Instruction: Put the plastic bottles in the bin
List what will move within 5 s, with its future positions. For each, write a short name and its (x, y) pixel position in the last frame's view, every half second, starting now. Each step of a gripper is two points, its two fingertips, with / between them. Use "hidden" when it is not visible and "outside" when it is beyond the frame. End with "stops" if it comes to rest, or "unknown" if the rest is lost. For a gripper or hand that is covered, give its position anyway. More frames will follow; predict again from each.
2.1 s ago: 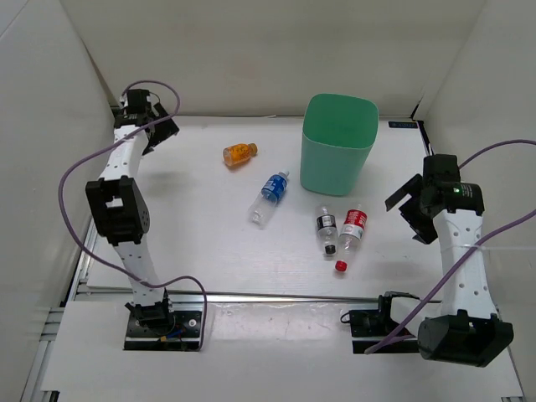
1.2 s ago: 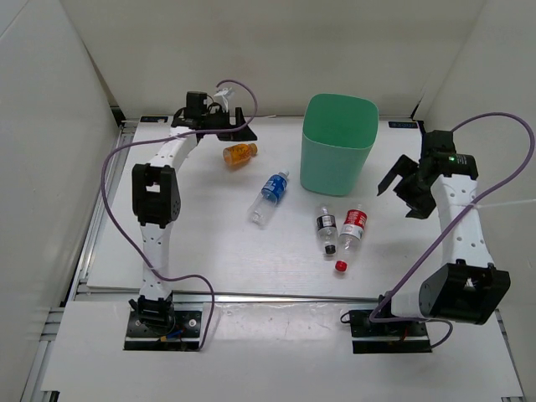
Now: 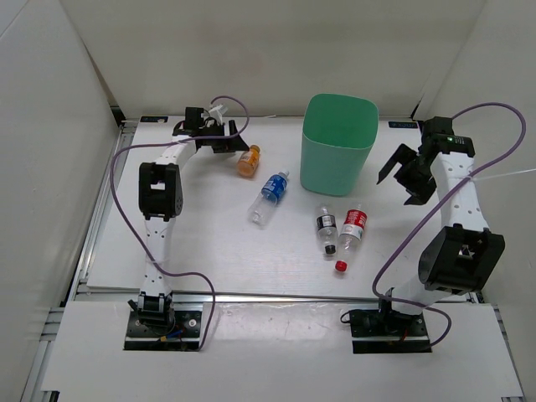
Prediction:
orange juice bottle: (249, 162) (247, 162) (270, 136) (295, 103) (317, 81) (325, 100) hidden hidden (332, 151) stops
clear bottle with blue label: (269, 198) (269, 198) (269, 198) (269, 198) (269, 198) (269, 198) (269, 198) (269, 198) (269, 198) (280, 200) (297, 204)
robot's left gripper: (235, 150)/(248, 149) (247, 158)/(259, 156) (249, 148)/(260, 147) (265, 63)/(276, 64) (316, 75)/(323, 75) (328, 97)/(338, 96) (309, 91)/(321, 93) (244, 136)/(262, 136) (246, 186)/(264, 185) (265, 192)/(283, 194) (267, 199)/(285, 200)
robot's right gripper: (379, 183)/(404, 202) (379, 186)/(404, 206) (382, 199)/(408, 219) (380, 209)/(406, 229) (379, 208)/(405, 229) (380, 213)/(407, 234) (379, 215)/(406, 236) (377, 219)/(403, 240) (373, 225)/(397, 247) stops

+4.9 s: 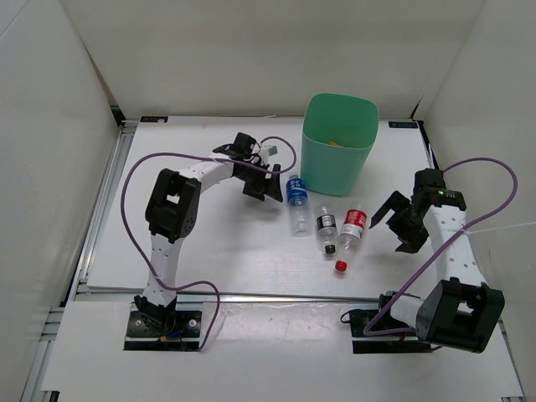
clear bottle with blue label: (297, 203) (297, 206) (296, 207) (301, 206) (302, 205) (303, 206) (297, 205) (266, 188) (262, 91) (285, 72) (311, 73)
robot's left gripper: (264, 199)/(282, 200) (270, 198)/(288, 198) (276, 195)/(295, 192) (279, 199)/(298, 194) (283, 195)/(301, 190) (291, 196)/(310, 190) (294, 203)/(307, 197) (253, 185)/(267, 178) (252, 87)/(265, 79) (270, 67)/(280, 58) (299, 66)/(306, 58)

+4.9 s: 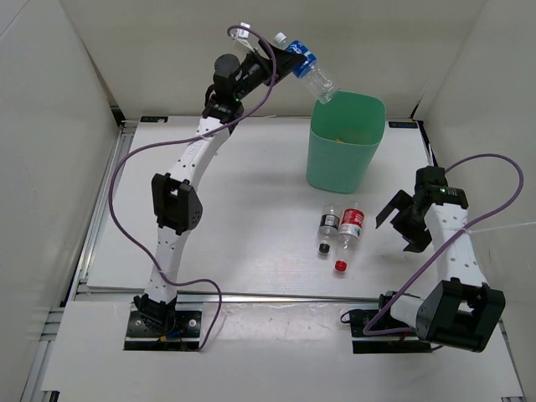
clear bottle with blue label: (308, 69) (319, 97) (329, 136) hidden hidden hidden hidden hidden hidden hidden hidden
clear bottle with red label: (349, 234) (349, 234) (349, 234) (349, 234) (349, 234) (348, 234) (346, 233) (347, 227) (370, 168) (381, 97) (372, 98)
small bottle with black label: (328, 228) (328, 228) (328, 228) (328, 228) (328, 228) (322, 228) (307, 230) (297, 235) stops
robot's left gripper: (296, 64)/(304, 57) (310, 88)/(319, 80) (320, 102)/(337, 101) (287, 104)/(311, 109) (191, 126)/(223, 126) (180, 161)/(213, 162) (169, 173)/(204, 174) (162, 180)/(197, 179) (163, 183)/(198, 183) (167, 184)/(201, 183) (171, 190)/(204, 187)
robot's right gripper: (379, 227)/(404, 248) (381, 226)/(405, 248) (380, 224)/(405, 246) (370, 214)/(396, 234) (361, 212)/(387, 230) (345, 215)/(369, 231) (338, 213)/(361, 226) (344, 218)/(360, 227) (373, 143)/(387, 157) (395, 67)/(404, 84) (390, 62)/(401, 77)

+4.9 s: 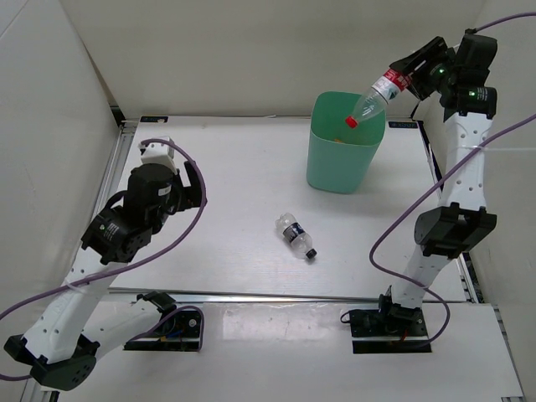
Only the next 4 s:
clear bottle with red label: (380, 95) (341, 110) hidden (352, 139) stops
small bottle with black label: (296, 235) (296, 235) (296, 235) (296, 235) (293, 235) (293, 206) (330, 118) (357, 105) (330, 140)
robot's left gripper: (170, 188)/(203, 185) (183, 193)/(214, 189) (181, 193)/(212, 189) (180, 203)/(211, 199) (174, 212)/(205, 207) (170, 219)/(201, 213) (180, 212)/(211, 209) (183, 208)/(214, 206) (171, 210)/(202, 205)
robot's right gripper: (392, 64)/(402, 79) (378, 61)/(398, 79) (301, 132)/(327, 131) (283, 238)/(306, 224) (282, 247)/(304, 234) (278, 225)/(293, 218) (369, 84)/(389, 91) (355, 88)/(371, 95) (357, 94)/(384, 110)

